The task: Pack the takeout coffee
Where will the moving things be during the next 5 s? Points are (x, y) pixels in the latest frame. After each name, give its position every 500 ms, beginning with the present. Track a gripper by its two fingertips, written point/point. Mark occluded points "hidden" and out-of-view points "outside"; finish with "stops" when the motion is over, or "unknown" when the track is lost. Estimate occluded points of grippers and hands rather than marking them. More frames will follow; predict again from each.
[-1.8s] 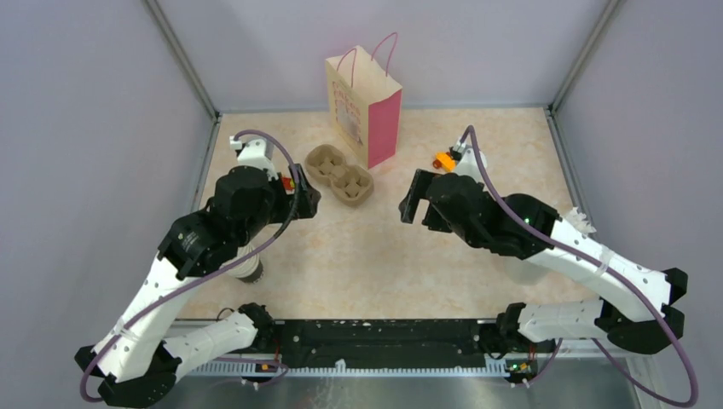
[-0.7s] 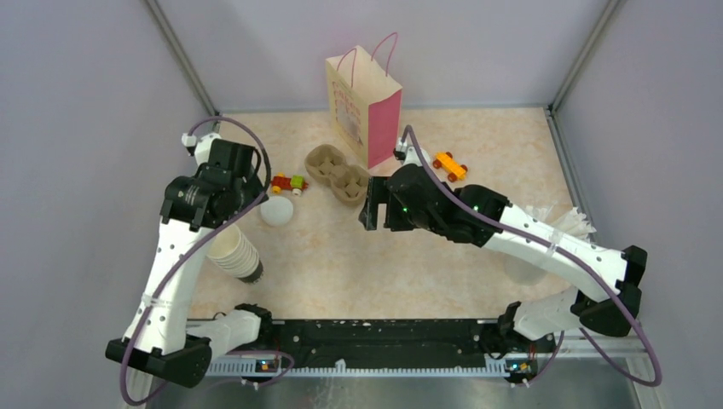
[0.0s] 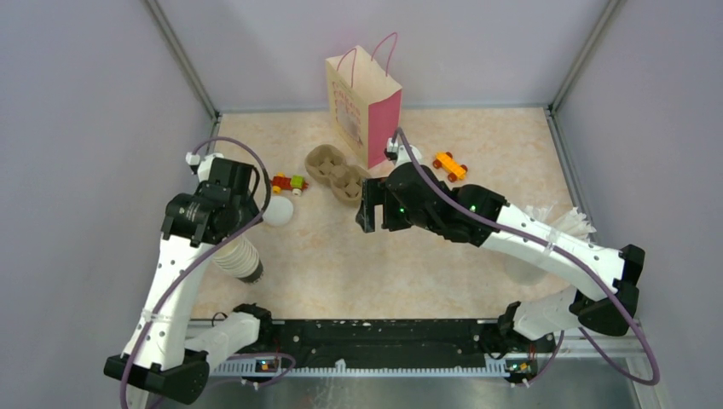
white paper cup: (229, 246) (229, 246) (229, 246) (233, 246) (242, 243) (255, 233) (272, 219) (276, 194) (314, 195) (358, 215) (384, 231)
stack of paper cups: (236, 253) (236, 253) (236, 253) (241, 252) (254, 247) (268, 239) (282, 233) stops
robot's left gripper: (225, 227)/(250, 216) (231, 228)/(247, 222) (233, 229)/(244, 224) (238, 227)/(238, 227) (231, 216)/(231, 216) (240, 208)/(240, 208) (260, 197)/(260, 197) (255, 167)/(255, 167) (295, 171)/(295, 171) (373, 198)/(373, 198) (394, 218)/(394, 218)
robot's right gripper: (358, 217)/(389, 212) (365, 217)/(395, 213) (365, 217)/(394, 213) (369, 217)/(398, 213) (372, 218)/(401, 213) (370, 214)/(400, 208) (370, 215)/(400, 209) (377, 210)/(407, 205) (423, 178)/(457, 177) (473, 168)/(504, 172) (485, 167)/(516, 173)

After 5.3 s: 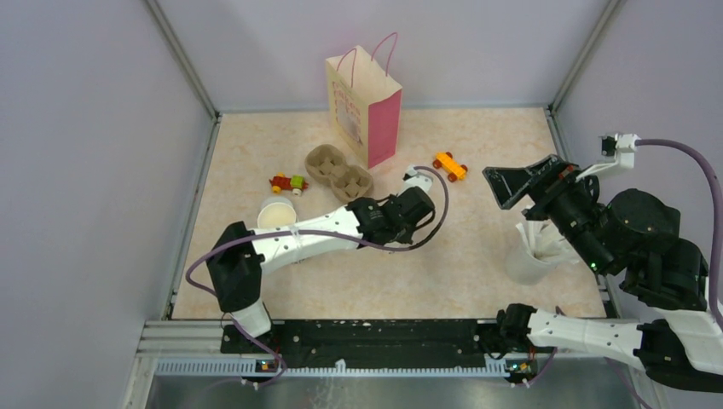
white plastic lid: (277, 210) hidden hidden (277, 210) (277, 210) (277, 210) (277, 210) (276, 207) (273, 196) (273, 176) (290, 139)
robot's left gripper: (401, 227)/(407, 229) (390, 199)/(426, 209) (323, 188)/(363, 194) (262, 165)/(299, 156) (230, 204)/(250, 188) (250, 210)/(259, 202) (257, 210)/(263, 205) (261, 207)/(261, 207) (258, 202)/(258, 202) (256, 186)/(256, 186) (275, 140)/(275, 140)
robot's right gripper: (485, 167)/(515, 173) (461, 181)/(492, 187) (419, 200)/(455, 203) (398, 207)/(432, 202) (392, 213)/(425, 207) (391, 212)/(424, 207) (394, 212)/(427, 207) (387, 209)/(421, 204) (380, 207)/(413, 202) (378, 208)/(411, 202) (374, 196)/(401, 175)

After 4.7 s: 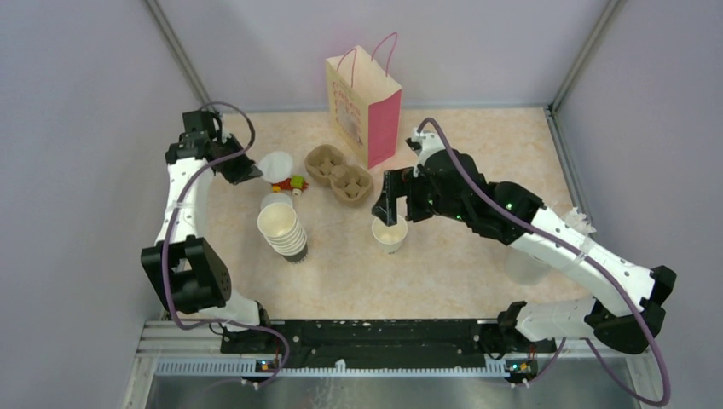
white plastic lid: (277, 167) (297, 128) (335, 140) (340, 143) (340, 144) (340, 146) (339, 149) (338, 151) (337, 152) (343, 149) (376, 144)
robot's left gripper: (260, 172)/(260, 172) (287, 138)/(287, 138) (332, 149)/(332, 149) (335, 153)/(335, 153) (336, 155)/(336, 155) (336, 157)/(336, 157) (336, 161)/(336, 161) (335, 164)/(335, 164) (335, 164)/(335, 164) (335, 166)/(334, 162) (332, 169)/(333, 139)
robot's right gripper: (374, 208)/(405, 200) (368, 189)/(392, 159) (347, 181)/(368, 140) (331, 171)/(355, 130) (329, 165)/(353, 125) (334, 169)/(358, 126) (333, 172)/(355, 128) (331, 175)/(350, 131) (330, 177)/(347, 135) (332, 171)/(350, 132) (367, 159)/(393, 134)

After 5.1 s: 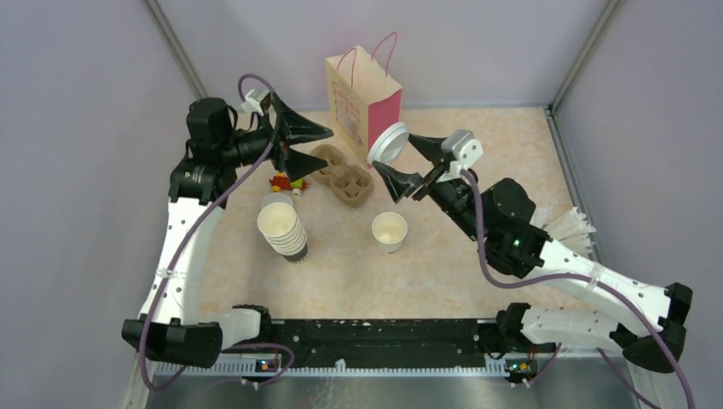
white plastic lid: (387, 143) (396, 188) (390, 221) (390, 222) stops
robot's left gripper: (327, 160)/(332, 132) (282, 168)/(310, 152) (232, 176)/(269, 166) (215, 178)/(255, 167) (210, 177)/(251, 166) (208, 177)/(250, 166) (207, 177)/(249, 166) (206, 177)/(248, 166) (205, 176)/(247, 166) (205, 175)/(247, 165) (218, 171)/(259, 163)
robot's right gripper: (377, 160)/(404, 137) (391, 198)/(419, 187) (374, 224)/(401, 213) (378, 225)/(404, 214) (378, 223)/(404, 212) (378, 230)/(403, 218) (380, 233)/(405, 221) (380, 233)/(405, 221) (379, 234)/(404, 221) (376, 232)/(404, 218) (372, 222)/(403, 210)

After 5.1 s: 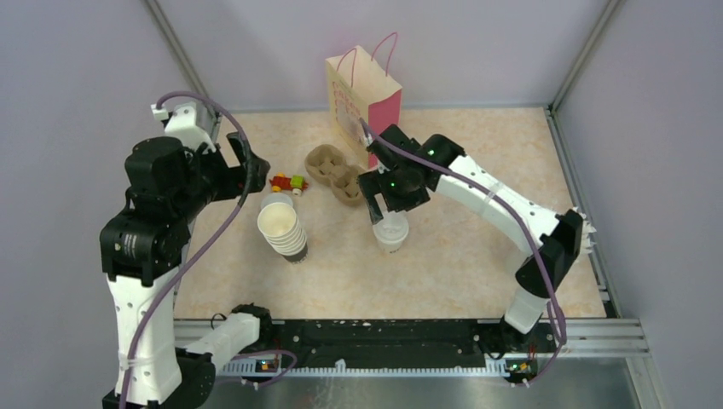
robot's left gripper: (229, 168)/(269, 161) (300, 169)/(328, 165) (349, 193)/(368, 191) (364, 202)/(376, 200) (366, 219)/(376, 217) (368, 221)/(377, 220) (370, 225)/(379, 223) (371, 232)/(379, 230) (374, 220)/(382, 218) (378, 228)/(386, 226) (379, 233)/(386, 232)
robot's right gripper: (375, 220)/(404, 209) (408, 220)/(434, 217) (408, 211)/(430, 213) (403, 210)/(424, 212) (398, 211)/(416, 212) (400, 217)/(417, 217) (399, 225)/(416, 225) stops

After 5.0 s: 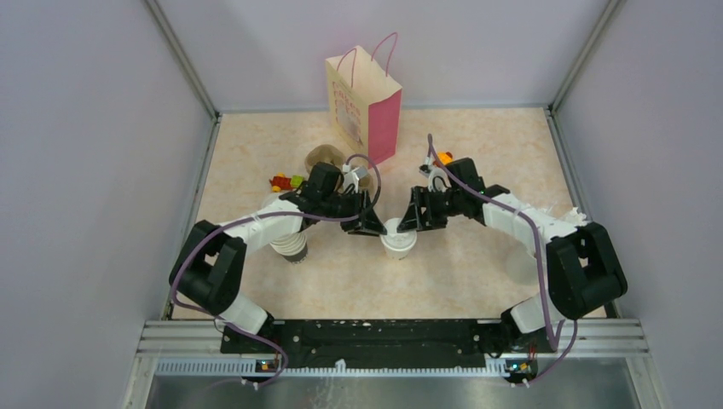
robot's left gripper: (379, 233)/(386, 232) (381, 234)/(387, 233) (382, 234)/(390, 233) (384, 234)/(392, 232) (384, 234)/(391, 232) (384, 234)/(391, 233) (385, 234)/(392, 232) (386, 229)/(397, 227) (387, 220)/(400, 217) (386, 222)/(395, 219) (389, 228)/(394, 225)
robot's right gripper: (400, 230)/(413, 230) (402, 230)/(414, 230) (404, 229)/(417, 230) (410, 222)/(426, 224) (414, 236)/(427, 239) (416, 238)/(424, 241) (416, 238)/(424, 240) (424, 220)/(436, 223) (421, 211)/(431, 213) (419, 213)/(426, 215) (422, 221)/(428, 223)

